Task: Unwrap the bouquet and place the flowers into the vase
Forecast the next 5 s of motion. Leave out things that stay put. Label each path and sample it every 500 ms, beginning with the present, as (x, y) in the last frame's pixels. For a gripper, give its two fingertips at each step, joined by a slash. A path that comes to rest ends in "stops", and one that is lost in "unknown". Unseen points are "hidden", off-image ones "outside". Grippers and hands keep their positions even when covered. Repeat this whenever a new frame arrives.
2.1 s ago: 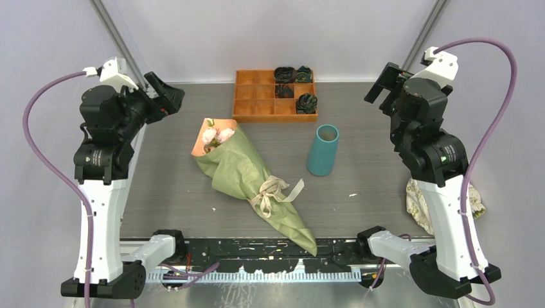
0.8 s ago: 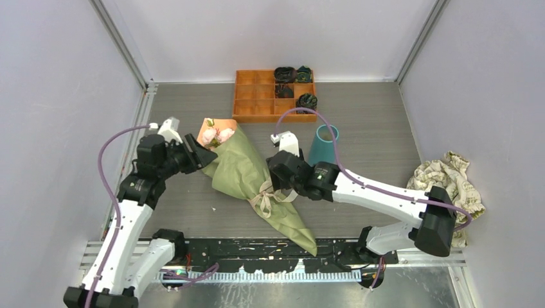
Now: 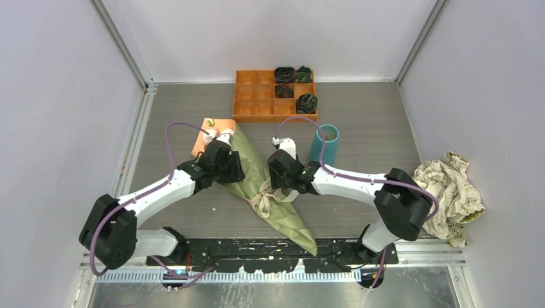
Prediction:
bouquet wrapped in green paper: (246, 178) (248, 178) (252, 172) (256, 159) (257, 170) (256, 172) (258, 169) (260, 167) (263, 166) (266, 166) (268, 166)
beige ribbon: (272, 193) (272, 193) (276, 182) (285, 167) (279, 184) (276, 188) (277, 186) (278, 181) (280, 181) (283, 180) (286, 179)
robot's left gripper: (234, 176)/(244, 176) (235, 176)/(244, 175) (237, 176)/(246, 176) (237, 179)/(245, 179) (236, 170)/(245, 169) (243, 179)/(251, 178) (244, 180)/(252, 179) (246, 178)/(253, 177) (248, 175)/(256, 174) (245, 177)/(253, 176) (247, 171)/(257, 170)
robot's right gripper: (275, 181)/(289, 178) (280, 184)/(283, 183) (281, 158)/(281, 158) (285, 151)/(285, 151) (267, 173)/(271, 172) (270, 174)/(276, 172) (274, 166)/(277, 165) (274, 158)/(274, 158) (278, 141)/(278, 141) (282, 140)/(282, 140) (278, 167)/(278, 167)

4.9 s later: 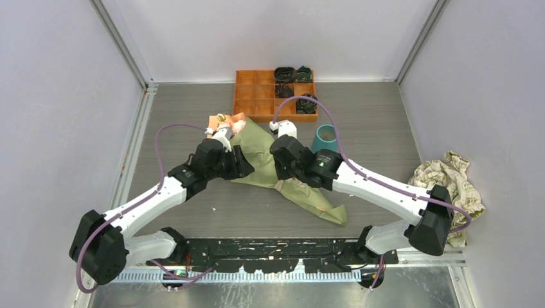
bouquet wrapped in green paper: (268, 166) (267, 166) (267, 166) (267, 166) (266, 166) (261, 167) (249, 172) stops
beige ribbon: (286, 180) (288, 179) (289, 180) (289, 180) (288, 178) (283, 177) (273, 181) (265, 188) (266, 192) stops
robot's left gripper: (243, 170)/(253, 169) (272, 178)/(281, 176) (279, 171)/(287, 170) (285, 172)/(291, 171) (291, 167)/(292, 167) (268, 158)/(269, 158) (250, 166)/(251, 166) (229, 173)/(241, 173) (200, 172)/(215, 170) (216, 172)/(229, 171) (223, 169)/(236, 168)
robot's right gripper: (279, 167)/(279, 167) (285, 167)/(285, 167) (290, 175)/(290, 175) (290, 174)/(290, 174) (291, 174)/(291, 174) (293, 173)/(293, 173) (289, 176)/(289, 176) (258, 192)/(258, 192) (231, 207)/(246, 198) (270, 180)/(284, 176) (274, 187)/(288, 186)

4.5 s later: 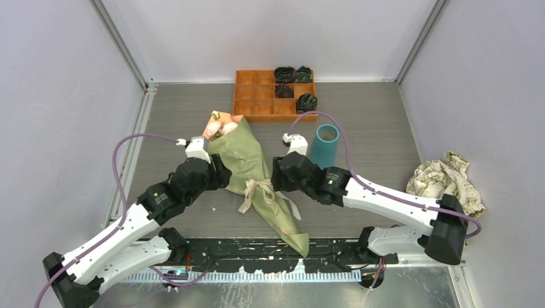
robot's left gripper: (217, 172)/(230, 171) (223, 169)/(236, 168) (223, 168)/(236, 168) (223, 168)/(236, 168) (223, 169)/(236, 168) (223, 168)/(236, 167) (233, 168)/(245, 170) (249, 172)/(261, 176) (251, 169)/(264, 172) (247, 172)/(260, 174) (239, 177)/(252, 180)
robot's right gripper: (272, 180)/(286, 177) (274, 187)/(288, 187) (276, 182)/(287, 182) (279, 176)/(292, 175) (274, 177)/(289, 177) (272, 172)/(272, 172) (283, 156)/(283, 156) (282, 168)/(292, 168) (284, 194)/(295, 194) (287, 195)/(299, 193) (285, 192)/(292, 190)

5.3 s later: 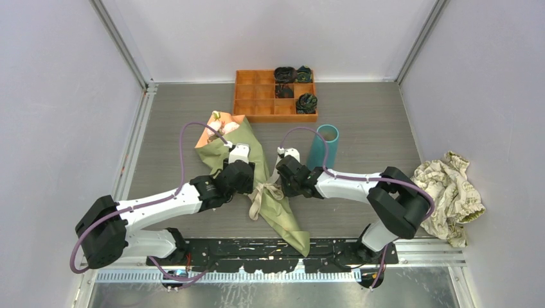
bouquet wrapped in green paper: (247, 174) (247, 174) (247, 174) (247, 174) (250, 170) (251, 168) (253, 165) (260, 160) (257, 166) (252, 170) (255, 166)
beige ribbon: (267, 191) (268, 190) (268, 190) (267, 190) (267, 188) (267, 187) (275, 179) (281, 178) (269, 187) (261, 186) (272, 172)
robot's left gripper: (238, 177)/(251, 179) (238, 178)/(251, 180) (233, 178)/(246, 179) (222, 182)/(234, 181) (225, 177)/(236, 176) (224, 177)/(235, 176) (224, 177)/(235, 175) (227, 170)/(238, 168) (240, 165)/(250, 163) (244, 171)/(253, 169) (250, 166)/(259, 164)
robot's right gripper: (286, 191)/(286, 191) (295, 167)/(295, 167) (287, 189)/(300, 187) (284, 192)/(296, 190) (283, 192)/(296, 190) (282, 180)/(283, 180) (292, 170)/(292, 170) (289, 166)/(289, 166) (258, 177)/(258, 177) (249, 168)/(249, 168) (258, 141)/(258, 141)

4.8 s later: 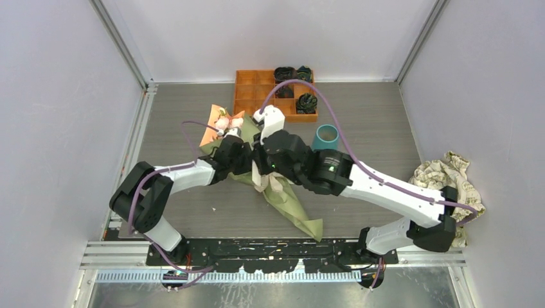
bouquet wrapped in green paper: (254, 167) (256, 165) (258, 164) (258, 164) (258, 164) (258, 164) (257, 164) (253, 166) (247, 169) (224, 173) (222, 175)
beige ribbon: (267, 177) (282, 161) (293, 160) (296, 174) (301, 178) (305, 181) (305, 181) (297, 183) (278, 184) (231, 189) (226, 197)
robot's left gripper: (249, 167)/(258, 165) (252, 165)/(261, 162) (249, 166)/(258, 163) (243, 155)/(256, 154) (279, 158)/(292, 165) (285, 159)/(298, 168) (285, 169)/(289, 171) (268, 158)/(269, 158) (223, 144)/(224, 144) (169, 152)/(171, 152) (148, 177)/(171, 171)
robot's right gripper: (252, 154)/(252, 154) (291, 115)/(291, 115) (321, 114)/(321, 114) (329, 161)/(329, 161) (343, 175)/(343, 175) (353, 176)/(353, 176) (354, 176)/(354, 176) (350, 176)/(350, 176) (336, 176)/(345, 176) (295, 174)/(308, 172) (245, 197)/(251, 195)

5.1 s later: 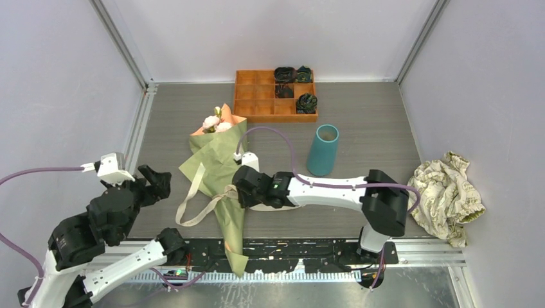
bouquet wrapped in green paper: (221, 175) (221, 175) (226, 173) (232, 171) (238, 168) (238, 168) (235, 168) (233, 169) (230, 168) (235, 164) (240, 161)
beige ribbon: (225, 198) (228, 200) (237, 198) (250, 195) (263, 193) (264, 192) (263, 192) (259, 196) (256, 194) (258, 185) (260, 175)
robot's left gripper: (148, 178)/(171, 172) (178, 182)/(198, 180) (194, 186)/(213, 185) (213, 189)/(231, 188) (229, 187)/(245, 188) (243, 185)/(246, 185) (236, 179)/(237, 179) (230, 182)/(231, 182) (227, 183)/(228, 183) (224, 183)/(225, 183) (200, 175)/(201, 175)
robot's right gripper: (240, 200)/(248, 197) (229, 200)/(240, 197) (233, 193)/(241, 191) (248, 182)/(258, 180) (259, 174)/(270, 172) (260, 176)/(271, 174) (261, 175)/(270, 174) (249, 189)/(258, 188) (245, 184)/(256, 182) (255, 173)/(258, 173) (267, 170)/(269, 170)

